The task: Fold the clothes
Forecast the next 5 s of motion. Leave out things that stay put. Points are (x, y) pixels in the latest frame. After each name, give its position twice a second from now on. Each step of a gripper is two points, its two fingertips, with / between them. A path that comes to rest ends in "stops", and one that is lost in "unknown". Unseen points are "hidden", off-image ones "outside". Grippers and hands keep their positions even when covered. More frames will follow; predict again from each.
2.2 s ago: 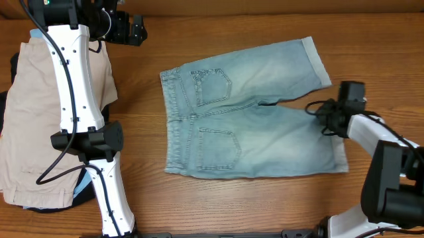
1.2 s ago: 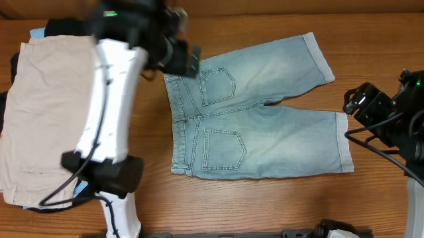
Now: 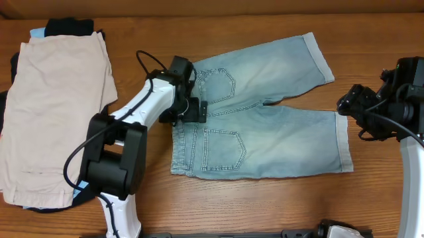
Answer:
light blue denim shorts: (252, 114) (225, 111) (214, 110) (214, 110) (214, 110) (214, 110) (215, 109) (215, 109) (212, 111) (211, 108) (210, 109)
robot's left gripper: (173, 120)/(201, 119) (137, 111)/(165, 109) (114, 97)/(149, 94) (109, 131)/(146, 122) (135, 173)/(149, 156) (144, 162)/(149, 152) (147, 157)/(149, 154) (148, 157)/(148, 155) (143, 161)/(144, 159) (132, 158)/(134, 157) (128, 169)/(129, 167)
robot's right gripper: (337, 103)/(360, 120) (321, 101)/(344, 115) (321, 112)/(343, 125) (316, 137)/(342, 154) (309, 144)/(327, 161) (308, 146)/(323, 160) (301, 159)/(312, 170) (289, 161)/(299, 170) (296, 163)/(296, 163) (316, 139)/(316, 140) (318, 136)/(318, 136)

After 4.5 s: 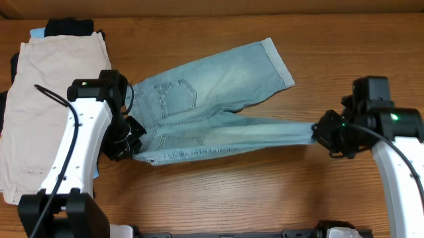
light blue denim shorts: (211, 108) (210, 109) (208, 109) (206, 109) (201, 110) stops
robot's left gripper: (132, 158)/(134, 157) (128, 169)/(129, 167) (135, 150)/(136, 149) (132, 136)/(134, 134) (99, 105)/(116, 83) (91, 110)/(113, 91) (90, 110)/(114, 91) (91, 110)/(115, 91) stops
robot's right gripper: (316, 139)/(316, 140) (318, 136)/(318, 136) (298, 102)/(299, 102) (278, 78)/(279, 79) (260, 70)/(286, 77) (259, 89)/(263, 90) (230, 108)/(230, 108) (225, 66)/(225, 66) (234, 73)/(248, 77) (222, 92)/(230, 95) (224, 86)/(231, 89)

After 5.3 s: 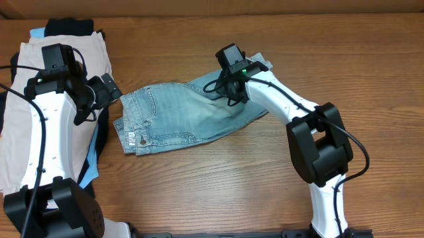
light blue denim shorts: (199, 110) (200, 108) (201, 108) (201, 108) (204, 108) (226, 110) (245, 112) (246, 112) (245, 112) (222, 103) (210, 95)
robot's left gripper: (91, 112)/(118, 93) (91, 112)/(118, 93) (91, 112)/(118, 93) (90, 109)/(117, 90) (90, 107)/(117, 88) (114, 112)/(143, 97) (146, 111)/(176, 109) (153, 120)/(180, 121) (175, 120)/(176, 120) (148, 107)/(150, 107) (138, 69)/(141, 70)
robot's right gripper: (227, 91)/(228, 91) (219, 68)/(220, 68) (243, 71)/(270, 82) (278, 89)/(298, 101) (283, 99)/(284, 99) (324, 119)/(325, 119) (318, 97)/(339, 113) (321, 92)/(343, 108) (322, 92)/(339, 104) (295, 89)/(295, 89) (279, 105)/(279, 105)

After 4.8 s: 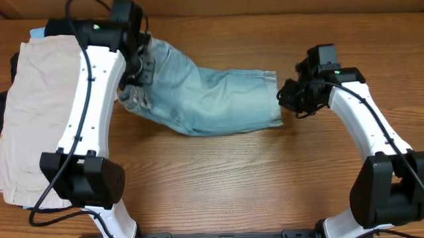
light blue denim shorts: (201, 95) (224, 95) (248, 96) (264, 94) (245, 83) (210, 77) (211, 77) (220, 80) (232, 85) (233, 87) (240, 82)
robot's left gripper: (137, 79)/(140, 80) (169, 69)/(172, 69) (234, 80)/(236, 81) (251, 81)/(253, 82) (187, 55)/(190, 56) (167, 52)/(170, 53) (170, 53)/(173, 54) (192, 58)/(194, 58) (244, 74)/(253, 77) (229, 79)/(260, 84) (168, 68)/(199, 64)
robot's right gripper: (280, 104)/(280, 104) (276, 105)/(277, 105) (292, 95)/(292, 95) (308, 94)/(308, 94) (299, 98)/(299, 98) (281, 93)/(281, 93) (269, 102)/(269, 102) (269, 104)/(269, 104) (269, 104)/(269, 104) (273, 102)/(276, 104) (263, 91)/(280, 102)

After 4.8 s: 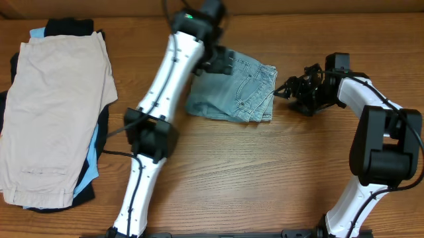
light blue denim shorts: (233, 87) (252, 76) (272, 65) (291, 55) (310, 43) (321, 39) (349, 45) (341, 40) (333, 43) (328, 44) (328, 44)
robot's left gripper: (194, 70)/(224, 70) (145, 69)/(175, 62) (143, 70)/(173, 65) (142, 70)/(173, 65) (142, 70)/(173, 64) (142, 70)/(173, 64) (142, 70)/(173, 64) (142, 70)/(173, 64) (142, 69)/(173, 63) (135, 62)/(167, 57) (95, 36)/(143, 30)
robot's right gripper: (274, 93)/(288, 106) (252, 92)/(266, 98) (251, 86)/(252, 87) (318, 74)/(319, 75) (342, 69)/(342, 69) (334, 61)/(334, 62) (365, 71)/(365, 72) (349, 64)/(349, 65) (337, 62)/(340, 74) (362, 20)/(380, 43) (363, 58)/(400, 63)

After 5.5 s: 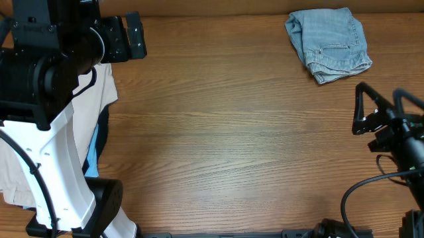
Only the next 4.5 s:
robot's left gripper: (94, 37)/(142, 31) (94, 37)/(142, 31) (94, 37)/(142, 31) (94, 37)/(142, 31) (94, 37)/(142, 31) (94, 38)/(142, 32) (61, 80)/(109, 70) (81, 127)/(122, 119) (100, 140)/(134, 133) (103, 144)/(137, 137)
robot's right gripper: (354, 88)/(391, 92) (343, 117)/(377, 131) (325, 118)/(360, 122) (304, 133)/(335, 132) stops

